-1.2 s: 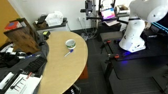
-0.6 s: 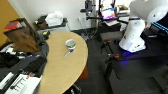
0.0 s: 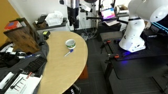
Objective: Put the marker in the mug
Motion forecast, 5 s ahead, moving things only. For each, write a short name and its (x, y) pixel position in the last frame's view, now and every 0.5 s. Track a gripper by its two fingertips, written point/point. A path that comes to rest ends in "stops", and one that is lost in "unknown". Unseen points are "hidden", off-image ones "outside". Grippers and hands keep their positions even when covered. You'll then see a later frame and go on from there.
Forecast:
white marker with blue cap: (69, 53) (69, 53) (69, 53) (69, 53) (69, 53) (69, 53) (69, 53) (68, 53) (65, 52) (64, 48) (66, 45)
gripper: (71, 26)/(75, 31) (64, 39)/(70, 43) (66, 46)/(71, 49) (63, 50)/(68, 53) (65, 52)/(69, 55) (66, 54)/(69, 56) (65, 54)/(68, 56) (65, 55)/(66, 55) (61, 54)/(62, 55) (59, 49)/(60, 49) (63, 45)/(64, 44)

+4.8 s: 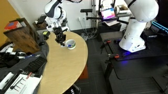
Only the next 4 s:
white marker with blue cap: (66, 46) (67, 43) (71, 41) (71, 39) (69, 38) (67, 39) (65, 40) (65, 40) hidden
gripper: (62, 47)/(64, 46) (63, 44)/(64, 44) (67, 42)/(69, 41) (70, 39)/(71, 38) (67, 36)/(69, 36) (63, 38)/(65, 37) (62, 39)/(63, 38) (63, 39)/(65, 38) (60, 38)/(66, 35)

